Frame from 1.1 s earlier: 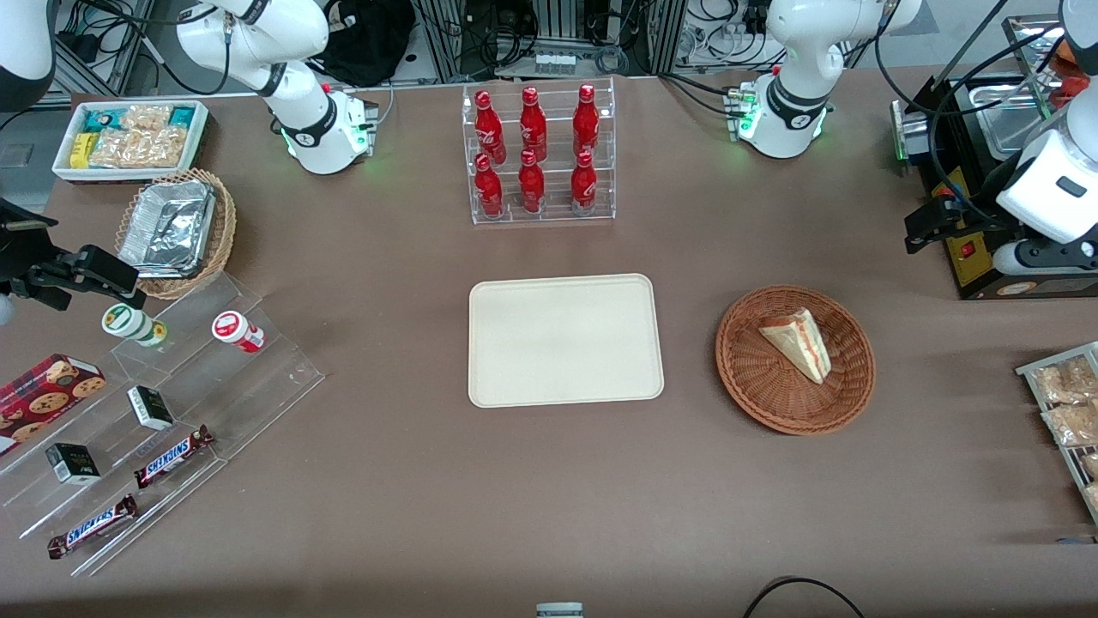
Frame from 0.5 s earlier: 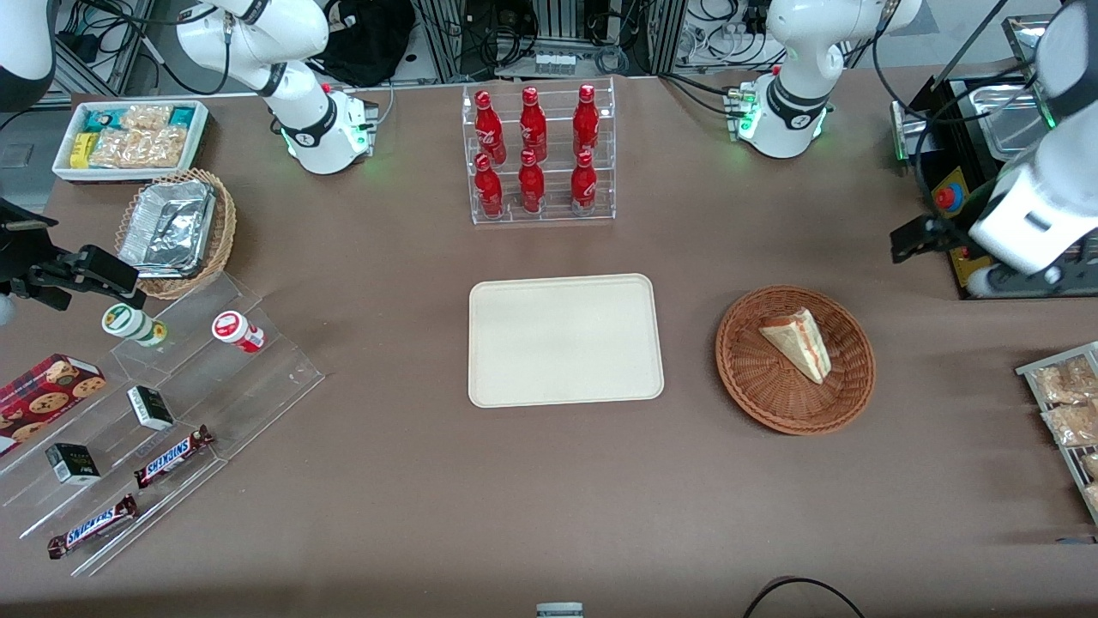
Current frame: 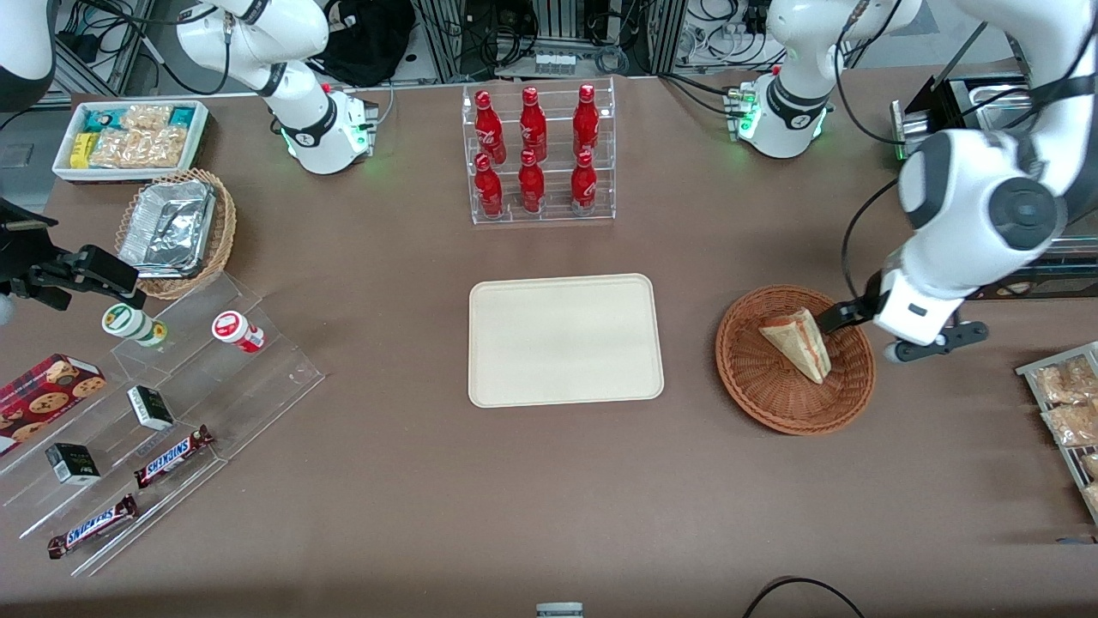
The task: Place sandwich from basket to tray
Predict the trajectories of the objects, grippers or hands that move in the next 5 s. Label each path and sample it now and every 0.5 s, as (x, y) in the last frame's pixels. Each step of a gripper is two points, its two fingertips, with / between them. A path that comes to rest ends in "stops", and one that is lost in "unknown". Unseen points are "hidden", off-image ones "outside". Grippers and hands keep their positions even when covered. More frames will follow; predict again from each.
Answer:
triangular sandwich: (798, 343) (798, 343) (798, 343) (800, 344) (809, 345) (763, 342) (698, 344) (634, 346) (573, 348) stops
gripper: (829, 329)/(879, 314) (808, 336)/(844, 308) (795, 336)/(828, 306) (783, 342)/(808, 319) (811, 329)/(818, 322) (748, 315)/(755, 312) (633, 296)/(641, 294) (575, 303)/(582, 302) (568, 320)/(575, 319) (553, 323)/(585, 321) (591, 323)/(641, 308)

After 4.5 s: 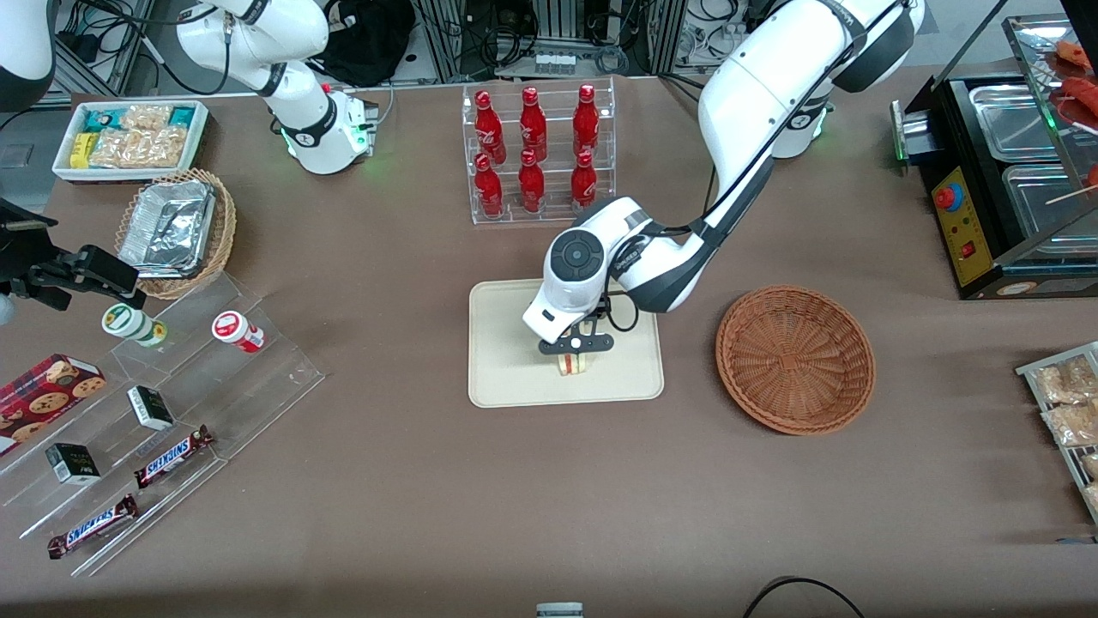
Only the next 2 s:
gripper: (554, 323)/(585, 320) (586, 324)/(636, 309) (719, 276)/(777, 253) (831, 238)/(898, 220) (897, 223)/(968, 213)

